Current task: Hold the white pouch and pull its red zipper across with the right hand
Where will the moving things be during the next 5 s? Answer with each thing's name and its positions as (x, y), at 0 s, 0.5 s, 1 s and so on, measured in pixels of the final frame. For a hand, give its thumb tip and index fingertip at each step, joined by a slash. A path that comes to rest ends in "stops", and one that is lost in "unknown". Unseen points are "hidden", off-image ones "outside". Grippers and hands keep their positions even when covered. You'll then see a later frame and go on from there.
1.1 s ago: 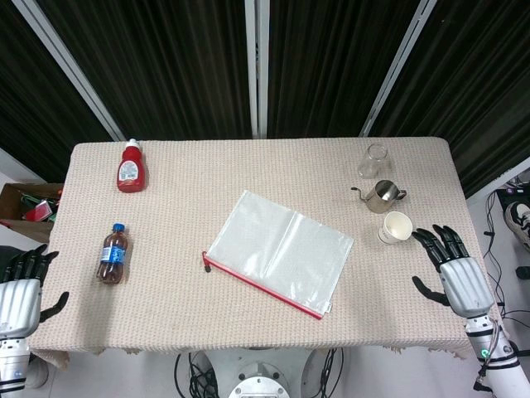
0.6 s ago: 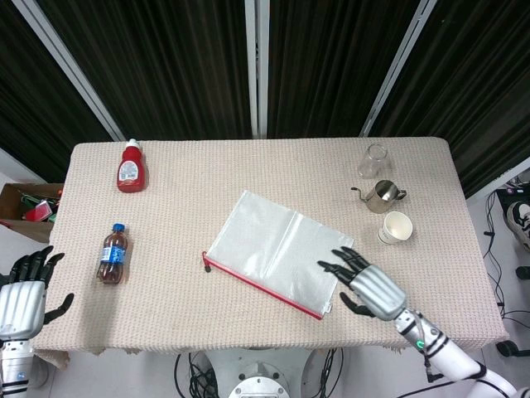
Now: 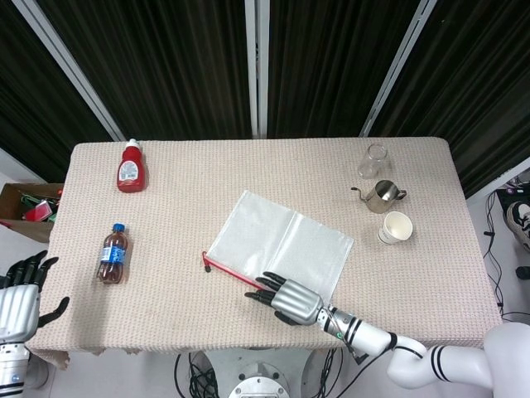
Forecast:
white mesh pouch with red zipper: (280, 252) (295, 223) (295, 223) (295, 223) (295, 223) (294, 225) (291, 234) (291, 240) stops
left robot hand: (68, 298)/(58, 259) (68, 296)/(58, 257) (66, 298)/(55, 259) (62, 301)/(50, 262) (63, 301)/(51, 262) (81, 297)/(73, 257) (138, 282)/(139, 244) (200, 272)/(208, 240) (232, 279)/(238, 245) (236, 276)/(248, 242) (239, 276)/(250, 246)
right robot hand: (276, 313)/(245, 294) (286, 282)/(256, 257) (243, 268)/(219, 248) (214, 253)/(203, 241) (212, 257)/(199, 242) (215, 261)/(201, 247) (225, 273)/(212, 263) (235, 278)/(223, 268) (234, 277)/(222, 265) stops

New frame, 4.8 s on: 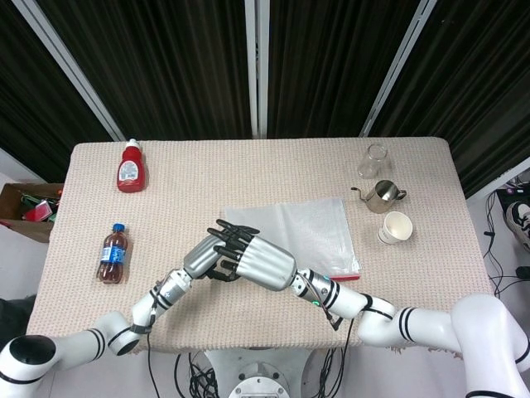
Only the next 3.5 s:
white mesh pouch with red zipper: (290, 240) (289, 240) (283, 243) (278, 246) (272, 244) (264, 238) (262, 233) (276, 229)
left robot hand: (238, 275)/(249, 245) (240, 276)/(250, 248) (236, 276)/(239, 256) (229, 268)/(231, 259) (220, 255)/(220, 246) (202, 243)/(200, 235) (199, 246)/(197, 240) (185, 259)/(191, 228)
right robot hand: (233, 275)/(221, 264) (232, 276)/(220, 264) (244, 282)/(233, 271) (251, 281)/(245, 274) (271, 281)/(267, 275) (312, 284)/(308, 276) (350, 281)/(347, 270) (380, 266)/(367, 223)

